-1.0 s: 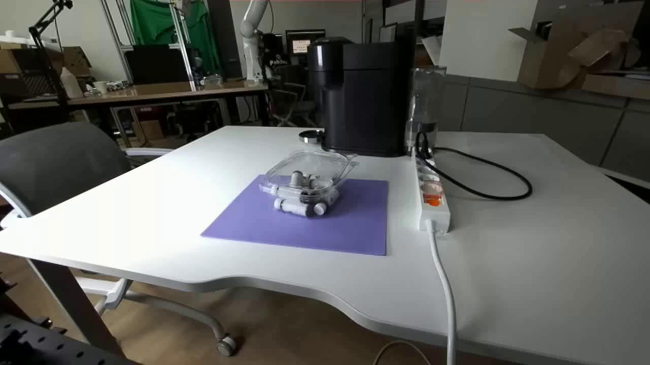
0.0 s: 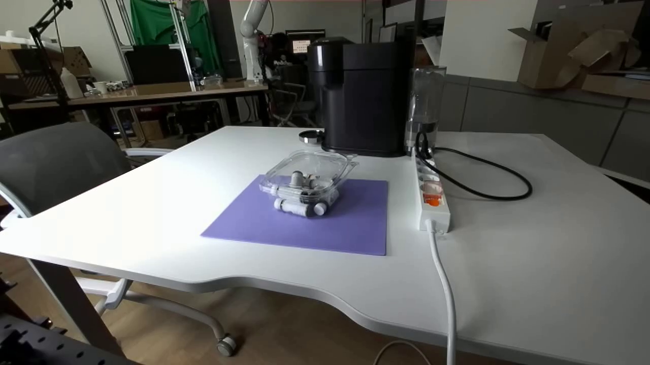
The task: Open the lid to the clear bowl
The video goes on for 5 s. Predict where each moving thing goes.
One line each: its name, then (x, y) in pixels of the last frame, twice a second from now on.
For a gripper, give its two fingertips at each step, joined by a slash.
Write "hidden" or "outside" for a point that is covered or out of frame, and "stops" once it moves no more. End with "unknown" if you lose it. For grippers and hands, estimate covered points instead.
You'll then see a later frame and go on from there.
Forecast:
black robot gripper: outside outside outside outside outside (310, 92)/(366, 94) (316, 108)/(369, 110) (332, 138)/(382, 140) (334, 145)/(383, 146) (318, 153)/(363, 155) (322, 153)/(365, 155)

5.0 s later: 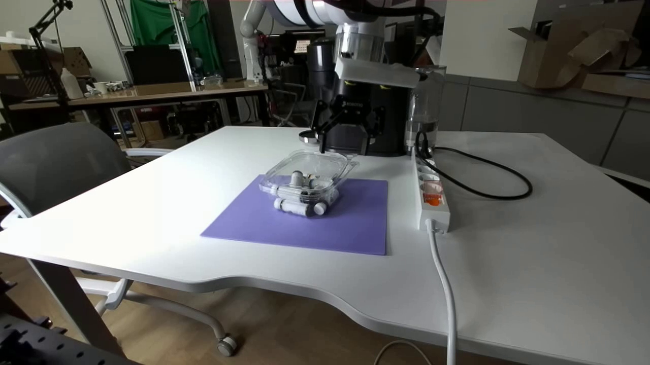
clear plastic lid: (307, 170) (307, 170) (307, 170) (306, 169) (304, 160) (303, 156) (287, 152) (271, 147) (254, 143) (239, 143) (238, 148)
black robot gripper: (322, 153)/(365, 155) (329, 153)/(370, 155) (326, 152)/(366, 157) (318, 152)/(358, 158) (310, 150)/(348, 158) (301, 139)/(343, 144) (281, 134)/(323, 141) (260, 130)/(303, 139) (239, 126)/(282, 137) (223, 117)/(268, 126) (207, 104)/(256, 109)

